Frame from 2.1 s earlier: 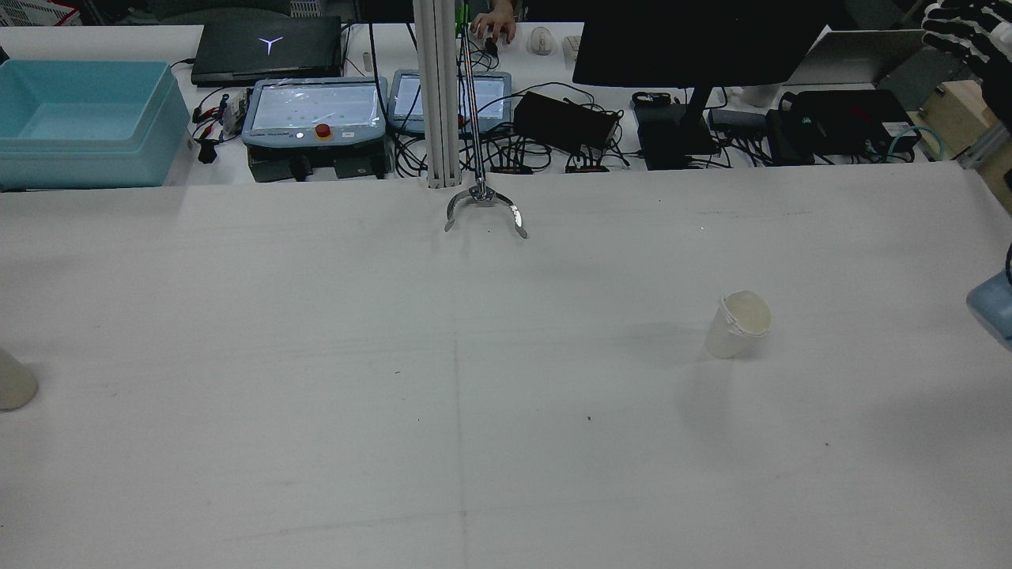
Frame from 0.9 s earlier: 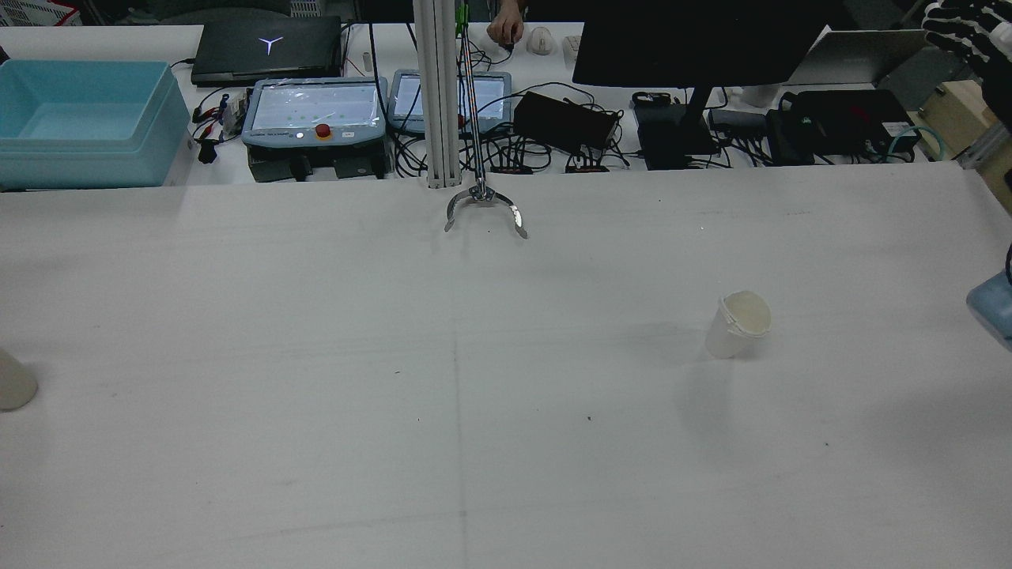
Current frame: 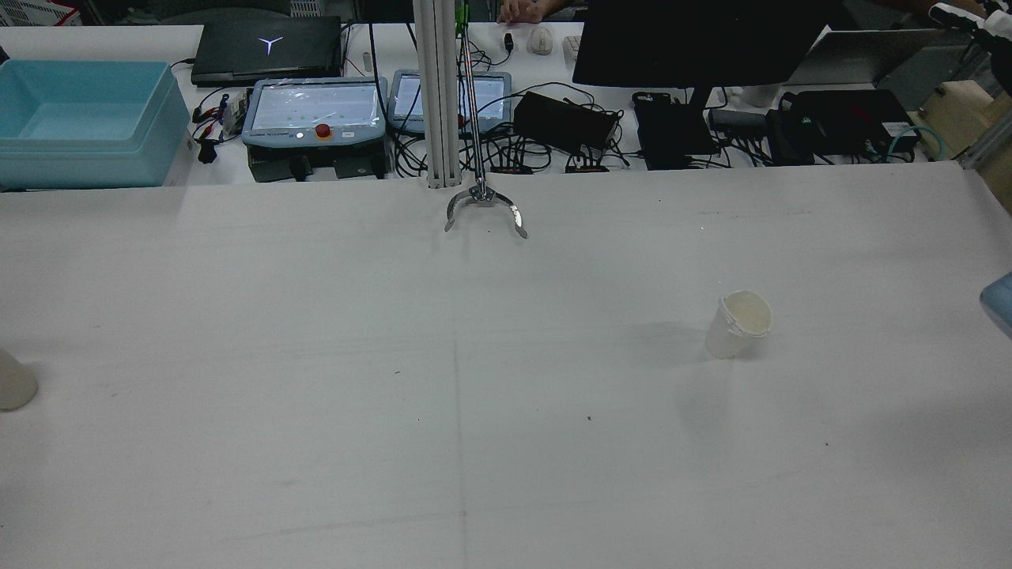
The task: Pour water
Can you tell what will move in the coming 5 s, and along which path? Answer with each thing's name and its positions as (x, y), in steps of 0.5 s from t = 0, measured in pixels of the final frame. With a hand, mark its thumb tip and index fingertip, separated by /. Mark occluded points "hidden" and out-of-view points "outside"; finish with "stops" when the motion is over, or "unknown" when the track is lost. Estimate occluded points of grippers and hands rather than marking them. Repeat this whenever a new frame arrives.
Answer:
human hand: (516, 22)/(501, 19) outside outside outside outside (999, 14)/(1009, 27) outside outside outside outside outside

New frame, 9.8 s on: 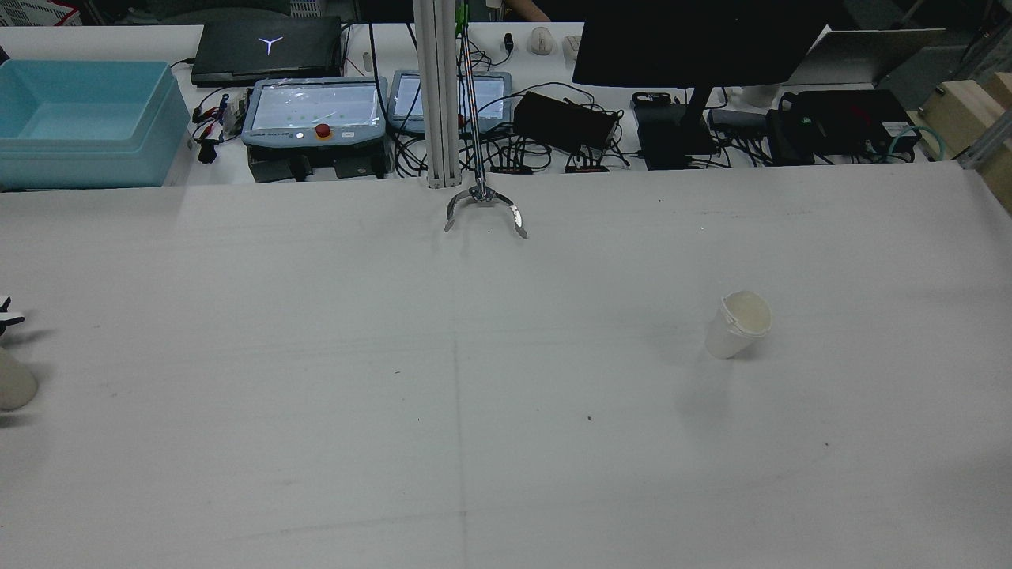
left robot hand: (0, 386)/(10, 299) (0, 390)/(16, 303) (4, 378)/(25, 289) (8, 367)/(34, 276) (6, 367)/(34, 275) (1, 372)/(29, 280) (0, 373)/(27, 281) (0, 376)/(24, 284) (0, 378)/(21, 288) (0, 381)/(17, 290) (0, 384)/(14, 294)
right robot hand: outside outside outside (908, 199)/(916, 115) (819, 264)/(834, 172) (777, 303)/(791, 212) (760, 326)/(767, 243) (731, 339)/(737, 260) (721, 343)/(726, 267) (712, 343)/(716, 282) (710, 344)/(720, 305)

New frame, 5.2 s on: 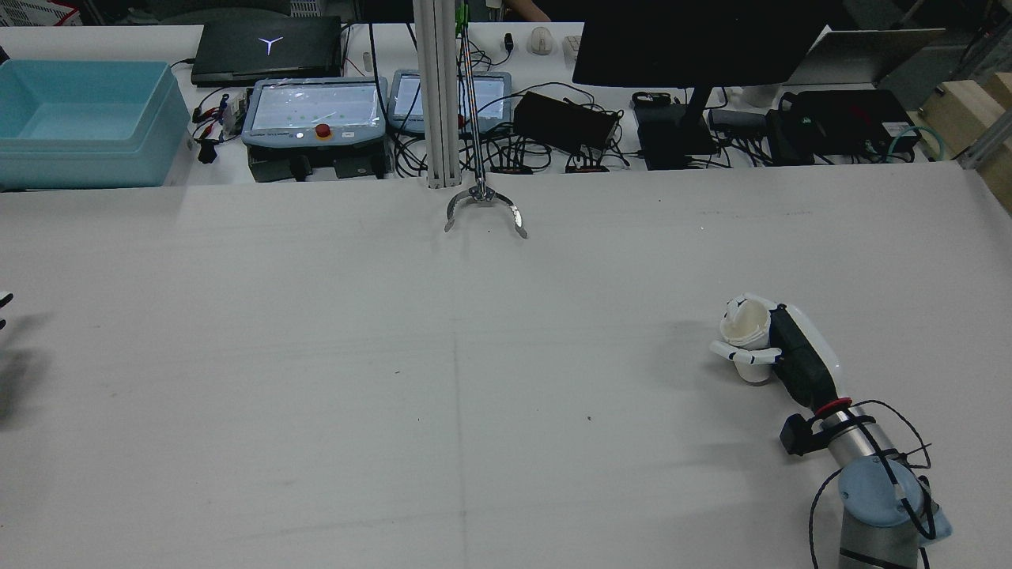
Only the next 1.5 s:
white paper cup: (748, 340) (759, 316) (787, 265) (799, 247)
beige cup: hidden (5, 374) (123, 331) (223, 324)
left robot hand: (0, 386)/(13, 296) (8, 379)/(31, 289) (147, 353)/(184, 269) (243, 352)/(281, 267)
right robot hand: (712, 346)/(726, 313) (733, 321)/(740, 286) (761, 279)/(769, 240) (773, 261)/(783, 221)

